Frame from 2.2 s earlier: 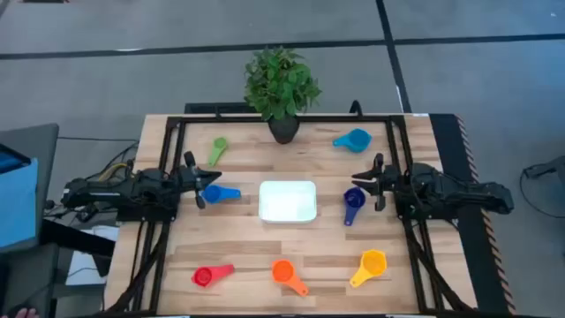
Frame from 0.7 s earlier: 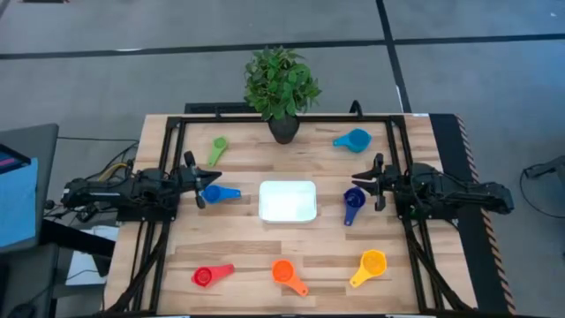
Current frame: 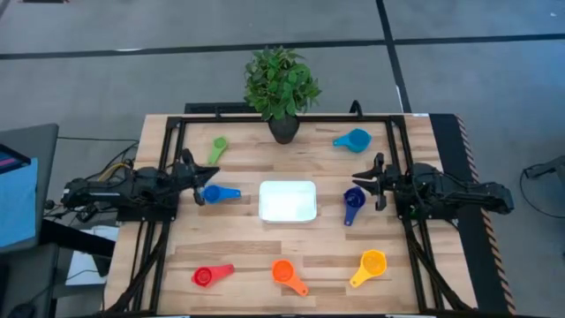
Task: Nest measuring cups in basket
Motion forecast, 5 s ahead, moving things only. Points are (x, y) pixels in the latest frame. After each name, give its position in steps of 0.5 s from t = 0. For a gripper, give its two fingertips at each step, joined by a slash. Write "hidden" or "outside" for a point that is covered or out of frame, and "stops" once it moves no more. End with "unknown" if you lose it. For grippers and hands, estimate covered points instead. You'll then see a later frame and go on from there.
robot's left gripper: (219, 168)/(219, 168) (217, 162)/(217, 162) (213, 155)/(215, 158) (216, 159)/(218, 163) (224, 163)/(226, 166) (225, 164)/(228, 167) (225, 161)/(228, 165) (224, 159)/(227, 163) (223, 157)/(226, 160) (220, 148)/(223, 152) (223, 150)/(227, 153)
robot's right gripper: (353, 181)/(353, 175) (357, 176)/(357, 170) (364, 156)/(365, 152) (361, 150)/(363, 148) (359, 154)/(363, 153) (354, 158)/(359, 157) (348, 184)/(352, 183) (358, 204)/(363, 202) (367, 190)/(373, 187) (357, 191)/(366, 184) (359, 193)/(366, 188)

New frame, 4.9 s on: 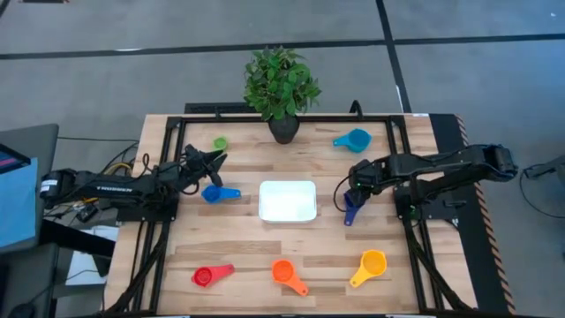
purple measuring cup: (354, 204) (354, 204) (354, 204) (351, 191) (351, 191) (352, 196) (353, 199) stops
yellow measuring cup: (370, 267) (370, 267) (370, 267) (370, 267) (370, 267) (370, 267) (370, 267) (370, 267) (368, 264) (359, 249) (350, 234)
robot's right gripper: (360, 193)/(367, 188) (359, 194)/(365, 190) (360, 197)/(364, 192) (359, 185)/(360, 184) (364, 146)/(366, 146) (358, 165)/(359, 164) (360, 197)/(363, 196) (364, 200)/(370, 197) (376, 235)/(387, 230) (380, 262)/(389, 257) (373, 252)/(375, 251)

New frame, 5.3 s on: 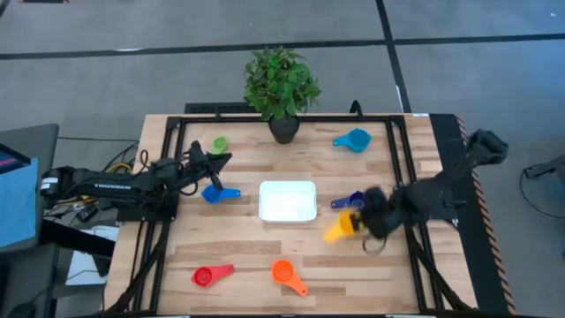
purple measuring cup: (354, 202) (354, 202) (354, 202) (354, 202) (354, 202) (354, 202) (354, 202) (354, 202) (354, 202) (353, 201) (351, 169)
yellow measuring cup: (344, 225) (351, 161) (353, 136) stops
robot's left gripper: (232, 154)/(232, 154) (228, 151)/(228, 151) (227, 150)/(227, 150) (227, 152)/(227, 152) (227, 153)/(227, 153) (231, 157)/(231, 157) (234, 167)/(234, 167) (238, 176)/(238, 176) (234, 186)/(234, 188) (232, 181)/(233, 183) (230, 167)/(231, 169)
robot's right gripper: (357, 215)/(359, 214) (369, 135)/(371, 136) (366, 135)/(368, 135) (364, 136)/(368, 137) (366, 150)/(376, 149) (359, 186)/(366, 181) (333, 189)/(337, 185) (358, 198)/(361, 195) (362, 199)/(368, 191) (365, 194)/(367, 191) (364, 162)/(364, 161)

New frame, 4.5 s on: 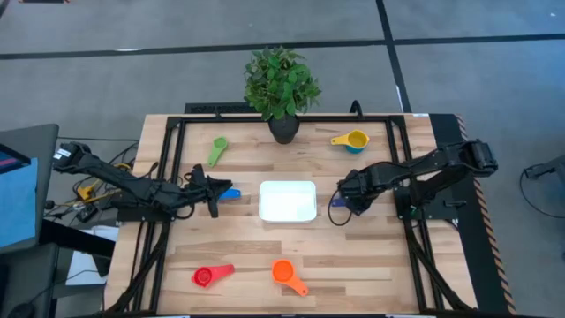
purple measuring cup: (353, 201) (351, 169) (357, 141) (355, 143) (353, 145) (353, 146) (354, 146) hidden hidden hidden (355, 143)
robot's left gripper: (232, 181)/(233, 183) (230, 167)/(231, 169) (231, 166)/(232, 168) (231, 165)/(232, 167) (232, 167)/(233, 169) (233, 169)/(234, 171) (233, 169)/(234, 171) (233, 169)/(234, 171) (234, 171)/(235, 173) (236, 186)/(236, 188) (234, 211)/(235, 214)
robot's right gripper: (365, 194)/(367, 191) (364, 162)/(364, 161) (367, 135)/(367, 135) (363, 137)/(363, 137) (362, 141)/(365, 139) (354, 152)/(359, 148) (335, 160)/(337, 157) (340, 144)/(342, 141) (342, 142)/(344, 140) (319, 186)/(320, 183) (303, 226)/(303, 222)

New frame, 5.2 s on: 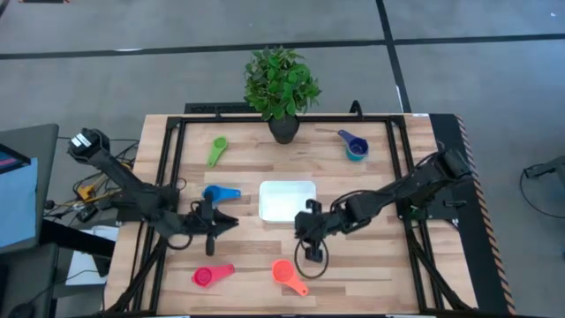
orange measuring cup: (288, 276) (288, 276) (289, 276) (302, 270) (319, 264) (328, 268) (328, 268) (325, 268) (322, 267) (319, 265) (316, 263)
robot's left gripper: (240, 221)/(240, 224) (250, 231)/(251, 233) (253, 236)/(254, 239) (254, 237)/(254, 240) (254, 236)/(255, 239) (254, 235)/(255, 238) (252, 231)/(253, 233) (251, 233)/(251, 235) (249, 238)/(249, 240) (251, 227)/(252, 229) (259, 206)/(260, 208)
robot's right gripper: (295, 240)/(295, 236) (281, 259)/(280, 247) (286, 269)/(286, 259) (302, 253)/(302, 252) (337, 249)/(338, 248) (337, 254)/(345, 245) (327, 254)/(325, 240) (327, 249)/(326, 244) (326, 248)/(326, 245) (326, 251)/(326, 246) (322, 247)/(322, 245)

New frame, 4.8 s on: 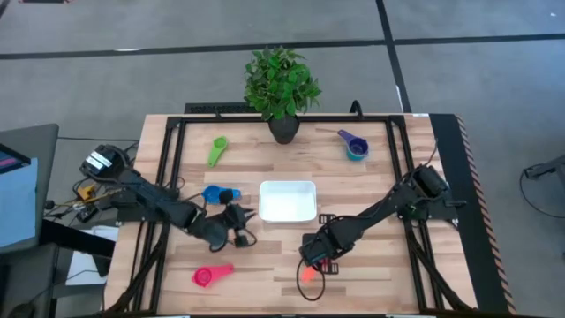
orange measuring cup: (317, 264) (315, 262) (317, 265) (327, 249) (338, 233) (347, 178) (354, 145) stops
robot's left gripper: (257, 210)/(258, 212) (259, 202)/(259, 205) (255, 187)/(256, 190) (256, 176)/(257, 179) (256, 164)/(257, 167) (255, 160)/(256, 162) (253, 155)/(255, 158) (250, 157)/(251, 159) stops
robot's right gripper: (324, 246)/(324, 246) (322, 246)/(322, 246) (322, 251)/(322, 245) (320, 244)/(321, 243) (341, 223)/(341, 223) (359, 172)/(360, 172) (370, 141)/(371, 141) (368, 142)/(369, 142) (365, 145)/(370, 146) (366, 148)/(372, 148) (349, 156)/(354, 153)

